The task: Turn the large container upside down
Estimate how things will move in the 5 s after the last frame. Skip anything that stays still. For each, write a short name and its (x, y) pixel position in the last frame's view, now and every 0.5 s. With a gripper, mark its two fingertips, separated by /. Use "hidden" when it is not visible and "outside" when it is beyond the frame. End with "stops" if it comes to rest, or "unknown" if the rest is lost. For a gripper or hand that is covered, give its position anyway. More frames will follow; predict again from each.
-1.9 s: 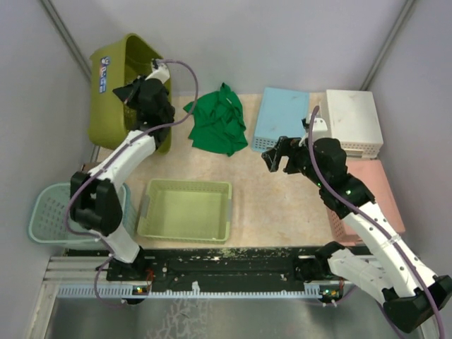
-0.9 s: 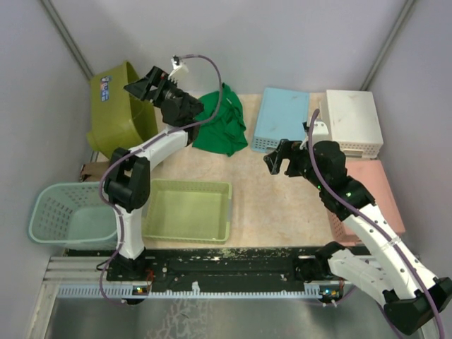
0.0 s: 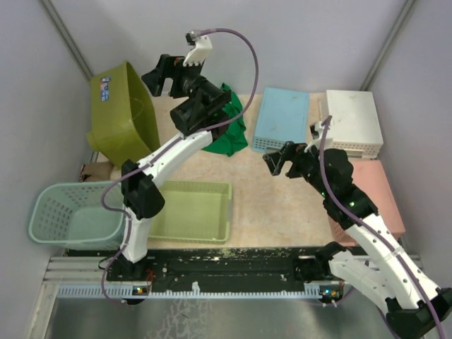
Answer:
large olive green tub: (124, 115) (124, 115) (124, 115) (125, 115) (131, 114) (140, 110) (147, 114) (153, 118) stops
light green shallow basket: (186, 210) (186, 210) (186, 210) (186, 210) (186, 210) (186, 210) (186, 210) (186, 210) (186, 210) (257, 196) (287, 190)
robot's left gripper: (144, 76)/(169, 73) (170, 47)/(204, 49) (126, 97)/(155, 92) (119, 116)/(134, 110) (130, 104)/(130, 104) (162, 98)/(162, 98) (183, 124)/(183, 124) (171, 128)/(184, 127) (168, 118)/(189, 116) (171, 129)/(191, 127) (174, 147)/(195, 144)
robot's right gripper: (264, 155)/(286, 153) (258, 152)/(277, 150) (232, 151)/(249, 151) (210, 150)/(226, 150) (233, 161)/(253, 161) (239, 164)/(260, 164) (246, 165)/(267, 165) (243, 170)/(264, 170) (220, 195)/(241, 194) (281, 183)/(305, 189) (239, 177)/(262, 178)

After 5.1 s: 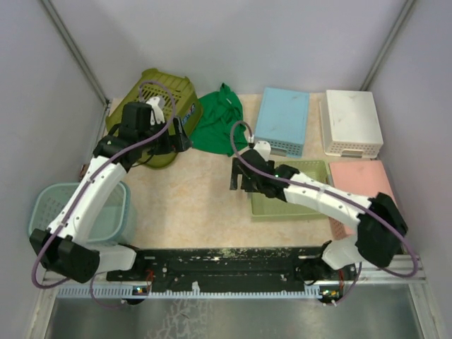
light green shallow basket: (291, 189) (280, 186) (213, 159) (208, 176) (230, 189) (257, 189) (270, 188) stops
teal perforated basket: (83, 215) (83, 215) (83, 215) (83, 215) (83, 215) (83, 215) (83, 215) (83, 215) (83, 215) (89, 214) (100, 213)
robot's left gripper: (169, 147)/(191, 144) (164, 150)/(187, 146) (131, 116)/(154, 107) (124, 107)/(148, 99) (135, 114)/(159, 109) (144, 122)/(166, 118) (153, 128)/(175, 124) (151, 138)/(178, 136) (119, 159)/(146, 150) (114, 193)/(140, 184) (143, 196)/(152, 192)
robot's right gripper: (234, 182)/(256, 183) (236, 188)/(238, 188) (196, 154)/(198, 154) (203, 158)/(203, 159) (252, 171)/(251, 173) (285, 145)/(294, 157) (306, 166)/(326, 178) (227, 177)/(252, 171) (217, 179)/(239, 171) (226, 183)/(250, 176) (248, 164)/(274, 164)

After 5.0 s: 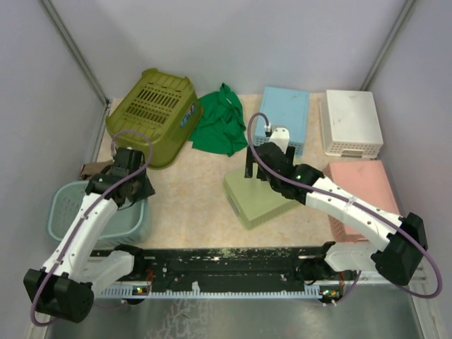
light green shallow basket: (269, 188) (269, 188) (273, 190) (278, 193) stops
teal perforated basket: (100, 213) (140, 197) (193, 181) (211, 187) (200, 191) (195, 182) stops
robot's left gripper: (146, 195)/(153, 192) (178, 178)/(183, 175) (205, 156)/(207, 153) (202, 158)/(203, 156) (183, 156)/(184, 152) (171, 153)/(175, 135) (168, 137)/(177, 117) (135, 127)/(158, 117) (145, 164)/(166, 168) (168, 183)/(182, 185) (178, 192)/(187, 194)
robot's right gripper: (249, 165)/(275, 166) (247, 173)/(272, 174) (263, 162)/(287, 167) (263, 162)/(288, 167) (264, 163)/(289, 167) (266, 166)/(291, 170) (270, 170)/(294, 175) (268, 172)/(293, 175) (264, 164)/(291, 166) stops

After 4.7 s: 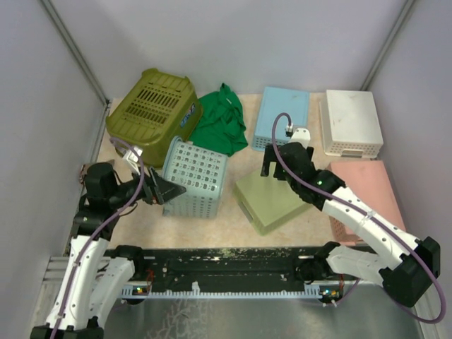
teal perforated basket: (195, 179) (194, 184) (194, 188) (197, 183) (191, 167) (198, 161) stops
robot's left gripper: (174, 187)/(185, 188) (182, 195)/(189, 197) (187, 195)/(189, 196) (189, 182)/(190, 183) (192, 161)/(194, 160) (202, 146)/(207, 143) (194, 152)/(211, 153) (188, 170)/(206, 181) (194, 179)/(212, 192) (203, 176)/(218, 187) (202, 179)/(213, 186)
robot's right gripper: (265, 163)/(291, 164) (263, 161)/(289, 163) (260, 162)/(286, 165) (262, 160)/(288, 163) (265, 159)/(291, 162) (267, 158)/(293, 161) (268, 158)/(295, 161) (268, 158)/(294, 161) (272, 158)/(299, 161) stops

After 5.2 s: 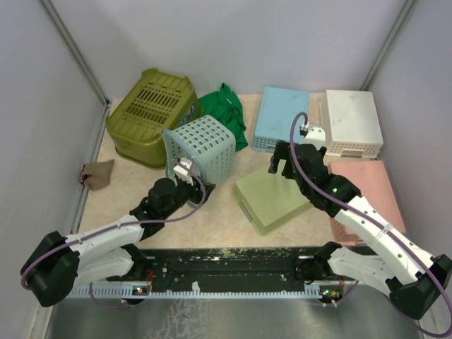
teal perforated basket: (199, 160) (197, 159) (198, 171) (202, 187) (206, 190) (208, 189) (208, 189) (208, 189) (208, 189) (204, 189) (194, 191)
robot's left gripper: (205, 180)/(215, 184) (211, 173)/(212, 173) (211, 180)/(212, 181) (198, 189)/(199, 188) (196, 195)/(200, 191) (158, 176)/(178, 174) (154, 168)/(179, 162) (176, 173)/(197, 170) (179, 175)/(194, 172) (182, 174)/(191, 173) (164, 177)/(172, 175)
robot's right gripper: (273, 158)/(300, 161) (273, 158)/(300, 161) (272, 158)/(299, 161) (258, 161)/(283, 161) (250, 164)/(274, 163) (246, 165)/(269, 165) stops

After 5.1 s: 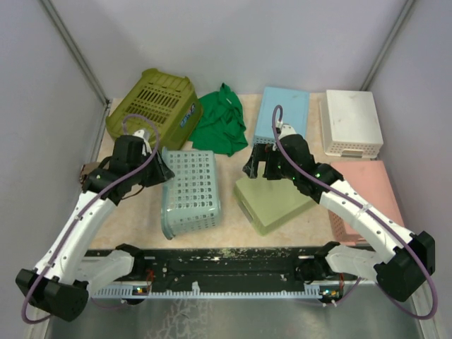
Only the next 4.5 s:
teal perforated basket: (191, 192) (190, 191) (181, 191) (180, 192) (181, 192) (181, 192) (180, 192) (180, 190) (195, 188) (202, 186)
robot's left gripper: (166, 177)/(173, 174) (172, 178)/(177, 175) (158, 180)/(166, 175) (138, 176)/(159, 167) (151, 182)/(174, 178) (150, 180)/(164, 177) (154, 178)/(159, 177) (148, 178)/(154, 176) (172, 174)/(178, 172) (169, 184)/(173, 182)
robot's right gripper: (244, 168)/(267, 168) (245, 168)/(267, 168) (245, 167)/(268, 167) (244, 169)/(267, 169) (243, 169)/(266, 169) (243, 169)/(266, 169) (243, 169)/(266, 169) (244, 168)/(267, 168) (233, 180)/(250, 183) (225, 182)/(238, 187)

